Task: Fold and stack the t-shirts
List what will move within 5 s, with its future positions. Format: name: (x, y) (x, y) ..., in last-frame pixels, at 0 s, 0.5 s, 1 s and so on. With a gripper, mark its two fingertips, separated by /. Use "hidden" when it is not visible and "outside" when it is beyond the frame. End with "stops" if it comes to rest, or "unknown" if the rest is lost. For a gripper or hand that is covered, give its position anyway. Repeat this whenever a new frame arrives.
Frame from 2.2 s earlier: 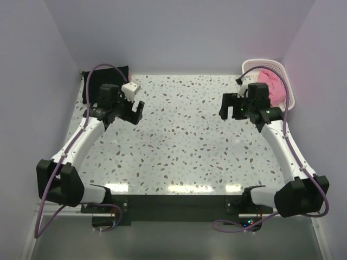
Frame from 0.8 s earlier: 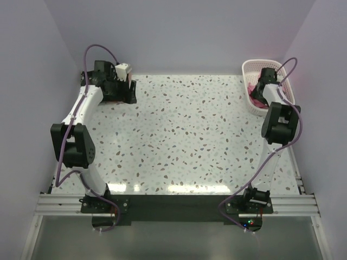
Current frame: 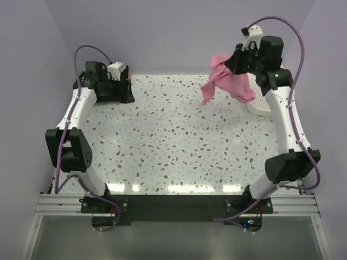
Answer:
pink t-shirt: (228, 80) (190, 126) (188, 146) (186, 141) (183, 134) (180, 130) (179, 132) (179, 132) (179, 132) (180, 134) (182, 137)
robot's left gripper: (120, 97)/(134, 100) (120, 101)/(134, 108) (152, 138)/(155, 150) (161, 144)/(162, 153) (141, 120)/(141, 120) (110, 134)/(110, 134) (107, 125)/(112, 130) (136, 110)/(142, 115) (136, 110)/(143, 116) (134, 105)/(142, 111) (126, 111)/(133, 119)
robot's right gripper: (228, 63)/(228, 63) (231, 93)/(248, 90) (219, 141)/(229, 133) (224, 153)/(231, 149) (231, 133)/(231, 133) (233, 119)/(233, 119) (220, 117)/(226, 113) (201, 114)/(206, 113) (192, 115)/(198, 112) (191, 114)/(191, 114) (220, 117)/(220, 117)

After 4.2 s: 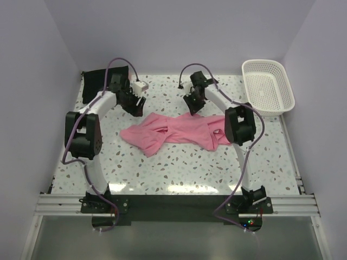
pink t-shirt: (179, 132) (181, 135) (183, 138) (184, 140) (184, 140) (184, 140) (184, 140) (185, 139) (182, 115) (168, 83) (170, 71)
robot's left gripper: (135, 110)/(143, 115) (134, 107)/(141, 113) (129, 125)/(134, 136) (159, 143)/(156, 156) (175, 138)/(166, 146) (175, 149)/(164, 155) (178, 153)/(166, 158) (170, 148)/(170, 148) (126, 91)/(126, 91) (98, 54)/(98, 54) (84, 38)/(84, 38)
robot's right gripper: (192, 115)/(193, 114) (199, 107)/(199, 107) (222, 127)/(222, 127) (227, 141)/(227, 141) (227, 141)/(227, 141) (227, 140)/(227, 140) (227, 141)/(227, 141) (228, 140)/(228, 140) (234, 93)/(234, 93) (243, 39)/(243, 39) (265, 10)/(265, 10)

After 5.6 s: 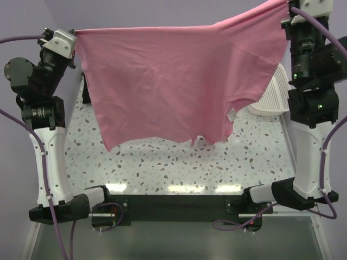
pink t-shirt: (176, 79) (174, 41) (173, 33) (176, 84) (181, 119) (181, 127) (181, 127) (180, 123) (179, 121) stops
robot's left gripper: (74, 30)/(74, 30) (101, 16)/(101, 16) outside (123, 102)/(123, 102) (127, 153)/(127, 153) (122, 171)/(122, 171) (124, 159)/(124, 159) (126, 143)/(126, 143) (126, 135)/(126, 135) stops
robot's right gripper: outside outside outside (238, 96)/(238, 96) (237, 145)/(237, 145) (242, 167)/(242, 167) (236, 148)/(236, 148) (225, 118)/(225, 118) (221, 106)/(221, 106) (221, 103)/(221, 103) (224, 107)/(224, 107)

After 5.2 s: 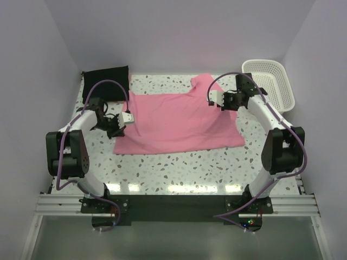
pink t-shirt: (179, 120) (179, 120) (179, 120) (179, 120) (180, 120) (180, 123) (180, 128) (179, 132) stops
robot's left gripper: (124, 135)/(124, 135) (124, 132)/(124, 132) (116, 131)/(119, 138) (115, 139)/(119, 143) (115, 143)/(119, 147) (115, 153)/(115, 153) (109, 148)/(113, 155) (167, 114)/(170, 121) (200, 119)/(203, 121) (204, 126)/(206, 128) (205, 129)/(206, 130)
robot's right gripper: (224, 106)/(224, 106) (227, 104)/(227, 104) (229, 111)/(232, 100) (233, 137)/(238, 133) (236, 142)/(240, 140) (245, 155)/(245, 155) (244, 156)/(248, 153) (234, 131)/(237, 129) (235, 136)/(238, 136) (236, 153)/(239, 152) (238, 153)/(241, 153)

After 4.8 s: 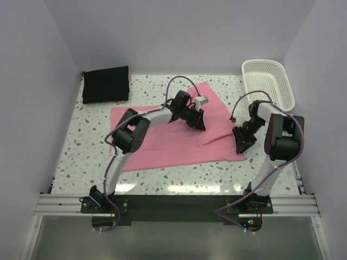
pink t-shirt: (178, 134) (179, 134) (179, 135) (179, 135) (179, 135) (179, 135) (180, 136) (180, 138) (179, 143) stops
robot's left gripper: (204, 128)/(206, 130) (206, 129)/(206, 129) (202, 124)/(202, 124) (194, 129)/(194, 129) (190, 127)/(192, 128) (167, 120)/(170, 122) (152, 129)/(155, 132) (139, 127)/(143, 130) (134, 140)/(137, 142) (134, 105)/(138, 110) (130, 102)/(134, 107)
robot's right gripper: (237, 153)/(240, 153) (239, 157)/(242, 156) (240, 159)/(243, 159) (240, 159)/(244, 159) (240, 159)/(244, 159) (241, 164)/(245, 163) (227, 124)/(229, 124) (217, 133)/(218, 133) (219, 145)/(221, 145) (223, 109)/(228, 107) (227, 113)/(233, 112)

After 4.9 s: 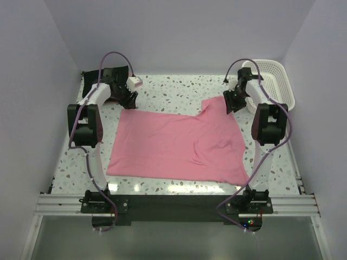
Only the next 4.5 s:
robot's left gripper: (131, 103)/(136, 108) (126, 102)/(130, 107) (126, 105)/(129, 111) (127, 107)/(127, 107) (125, 106)/(127, 110) (125, 108)/(127, 111) (126, 109)/(126, 109) (122, 104)/(122, 104) (120, 109)/(120, 109) (113, 111)/(113, 111)
robot's right gripper: (227, 113)/(233, 112) (226, 115)/(232, 114) (229, 114)/(229, 114) (227, 113)/(227, 113) (228, 113)/(228, 113) (229, 113)/(229, 113) (229, 110)/(229, 110) (232, 107)/(232, 107) (232, 109)/(232, 109) (236, 115)/(236, 115)

